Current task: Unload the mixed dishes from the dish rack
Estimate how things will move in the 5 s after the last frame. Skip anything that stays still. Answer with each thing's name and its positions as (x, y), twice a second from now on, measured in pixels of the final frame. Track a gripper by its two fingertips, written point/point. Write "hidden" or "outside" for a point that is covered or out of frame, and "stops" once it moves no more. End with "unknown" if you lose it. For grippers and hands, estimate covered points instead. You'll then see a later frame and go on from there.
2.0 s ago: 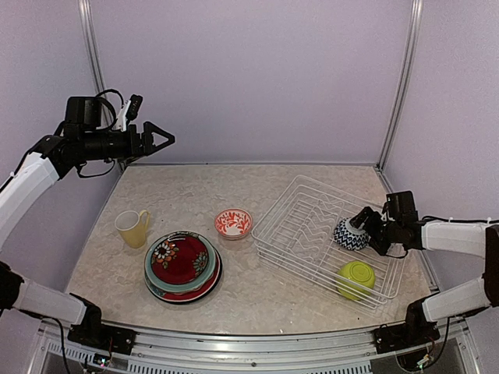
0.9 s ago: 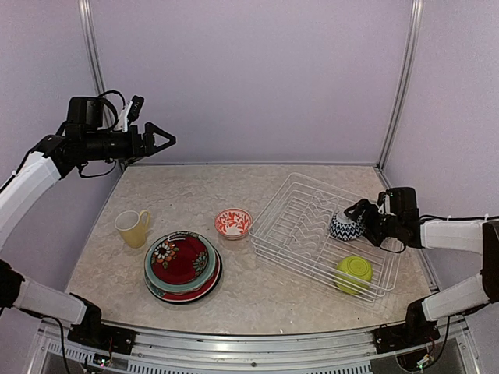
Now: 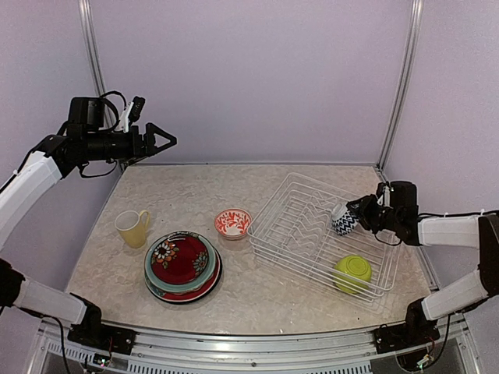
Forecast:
blue zigzag bowl with red patterned interior: (345, 219) (353, 225) (346, 231) (344, 232) (350, 233) (360, 232) (360, 232) (360, 232) (361, 233) (366, 232) (335, 189)
lime green bowl: (352, 274) (353, 274) (337, 281) (336, 282) (342, 282) (353, 281) stops
white wire dish rack: (325, 237) (325, 237) (312, 241) (311, 242) (316, 242) (327, 241) stops
robot's right gripper: (347, 205)/(352, 212) (348, 212)/(349, 213) (352, 218)/(367, 225) (358, 220)/(381, 225) (360, 220)/(387, 224) (373, 222)/(402, 224) (349, 218)/(378, 219) (336, 228)/(352, 225) (339, 236)/(345, 235) (347, 234)/(348, 234) (324, 181)/(325, 181)

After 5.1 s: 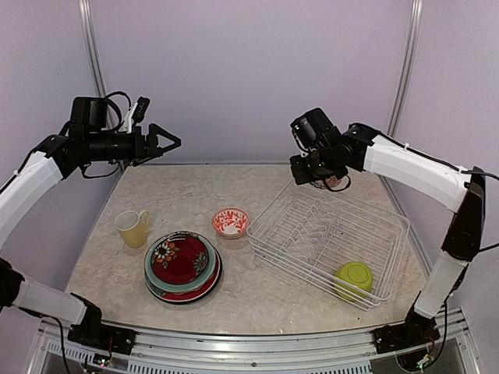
blue zigzag bowl with red patterned interior: (325, 175) (249, 179) (237, 206) (233, 215) (232, 218) stops
lime green bowl: (354, 280) (354, 280) (354, 280) (354, 280) (354, 280) (354, 280) (354, 280) (354, 280) (354, 280) (354, 275) (349, 258)
robot's left gripper: (163, 151)/(180, 143) (156, 146)/(174, 138) (147, 140)/(165, 130) (150, 142)/(167, 132) (152, 144)/(169, 133) (152, 144)/(169, 133) (155, 146)/(172, 136) (159, 152)/(177, 141) stops
robot's right gripper: (301, 172)/(302, 172) (232, 182)/(233, 181) (222, 211)/(223, 210) (216, 219)/(217, 219) (213, 226)/(222, 220) (227, 206)/(243, 197) (295, 215)/(320, 206) (350, 265)/(379, 259) (363, 267)/(379, 266) (364, 261)/(368, 261) (360, 243)/(363, 243)

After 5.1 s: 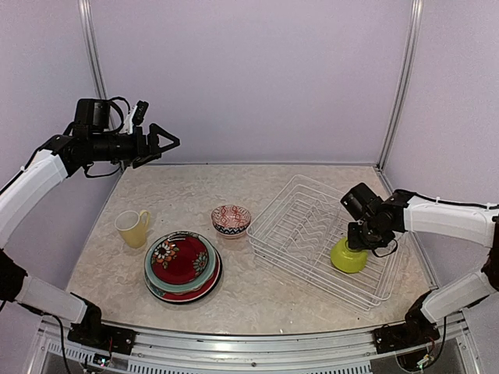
lime green bowl: (349, 255) (348, 254) (348, 254) (345, 253) (342, 252) (342, 255) (341, 254) (341, 253) (342, 250) (343, 246) (344, 242)
robot's right gripper: (359, 242)/(362, 242) (347, 234)/(377, 240) (348, 236)/(372, 256) (345, 239)/(366, 260) (339, 235)/(361, 255) (337, 241)/(362, 258) (340, 238)/(365, 253) (339, 248)/(364, 261) (335, 244)/(355, 266) (340, 240)/(358, 261) (346, 226)/(364, 247)

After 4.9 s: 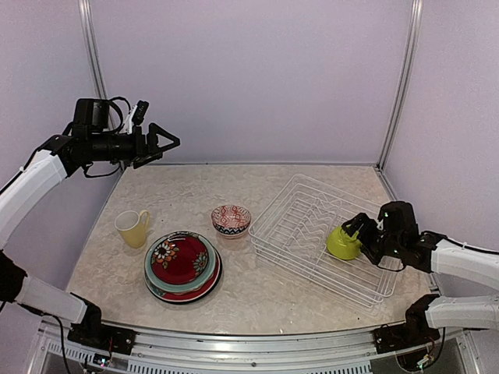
lime green bowl: (344, 242) (344, 242) (344, 241) (343, 235) (339, 234) (337, 233) (346, 237) (358, 242) (359, 242) (357, 242) (359, 236)
robot's right gripper: (344, 225)/(361, 246) (346, 229)/(364, 251) (345, 225)/(361, 247) (344, 215)/(358, 235) (344, 213)/(353, 228) (340, 217)/(345, 227) (338, 220)/(338, 221) (347, 215)/(358, 224) (363, 239)/(379, 241) (370, 244)/(374, 244) (375, 238)/(375, 238)

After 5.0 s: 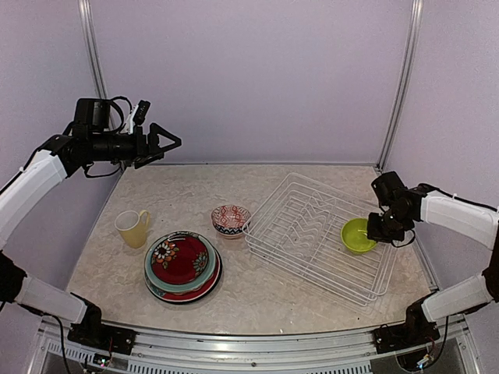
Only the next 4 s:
lime green bowl: (359, 236) (324, 193) (249, 166) (227, 191) (231, 204) (231, 212) stops
robot's left gripper: (164, 153)/(180, 143) (163, 152)/(180, 142) (163, 153)/(180, 142) (163, 151)/(179, 141) (162, 151)/(179, 141) (162, 151)/(179, 141) (161, 151)/(178, 141) (128, 138)/(147, 133) (103, 130)/(123, 122)
robot's right gripper: (376, 236)/(376, 237) (359, 184)/(360, 184) (262, 167)/(262, 167) (241, 190)/(242, 190) (245, 201)/(245, 201) (240, 202)/(250, 200) (282, 165)/(305, 161) (362, 142)/(390, 147) (376, 136)/(399, 139)

